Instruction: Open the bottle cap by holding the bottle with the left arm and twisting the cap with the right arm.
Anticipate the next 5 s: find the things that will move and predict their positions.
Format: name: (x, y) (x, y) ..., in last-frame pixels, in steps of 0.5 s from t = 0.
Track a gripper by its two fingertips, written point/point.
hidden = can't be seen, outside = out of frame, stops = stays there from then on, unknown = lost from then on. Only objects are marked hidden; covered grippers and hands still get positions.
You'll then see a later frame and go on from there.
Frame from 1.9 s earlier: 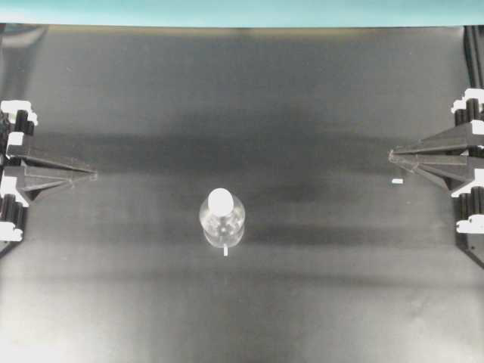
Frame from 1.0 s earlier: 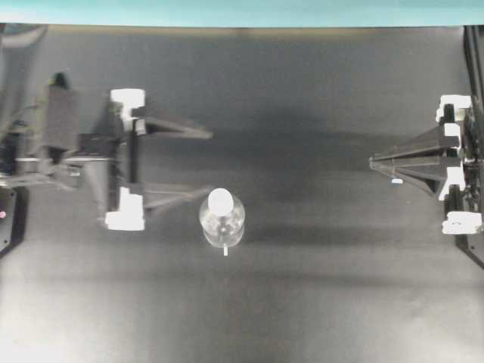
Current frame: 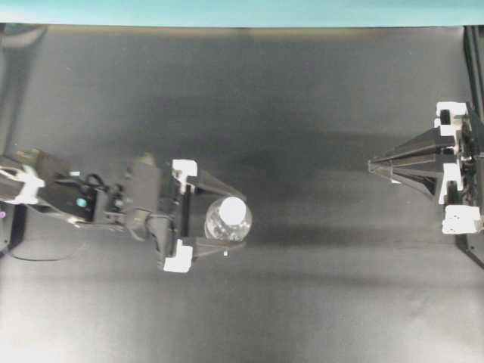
clear plastic bottle: (228, 221) (219, 221) stops
white bottle cap: (232, 210) (217, 205) stops
robot's left gripper: (248, 199)/(244, 249) (242, 208)/(239, 254) (241, 215)/(238, 256) stops
robot's right gripper: (378, 169)/(378, 162) (377, 170)/(377, 164) (367, 208)/(368, 200) (308, 229)/(321, 183) (223, 211)/(257, 176) (197, 217)/(240, 188) (207, 219)/(243, 192) (215, 217)/(237, 198) (223, 222)/(226, 194) (230, 222)/(218, 195) (231, 222)/(219, 195)

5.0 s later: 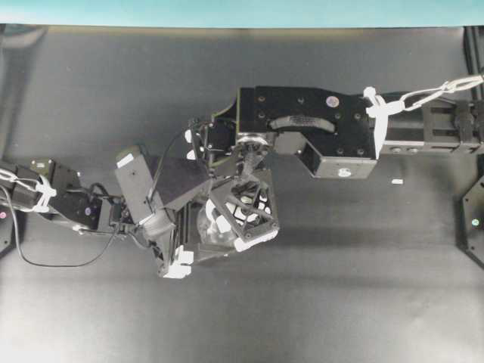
robot's right gripper: (231, 222)/(219, 195) (240, 233)/(218, 187) (244, 228)/(236, 174) (206, 214)/(244, 172) (203, 225)/(240, 186) (207, 224)/(236, 194) (216, 221)/(232, 196) (227, 223)/(223, 195) (229, 224)/(215, 198) (237, 224)/(222, 199) (243, 233)/(220, 193)

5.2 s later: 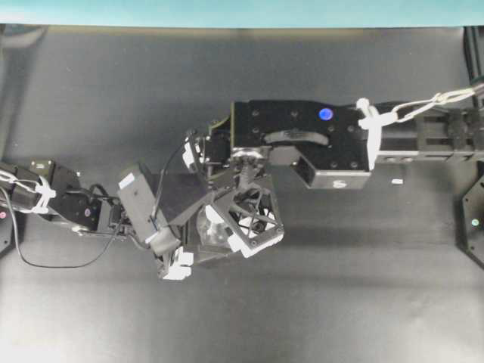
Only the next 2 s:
robot's left gripper: (242, 217)/(239, 257) (242, 218)/(239, 258) (250, 214)/(248, 262) stops
robot's right gripper: (244, 236)/(219, 189) (267, 227)/(249, 175) (297, 222)/(293, 167) (357, 206)/(356, 154) (411, 203)/(405, 151)

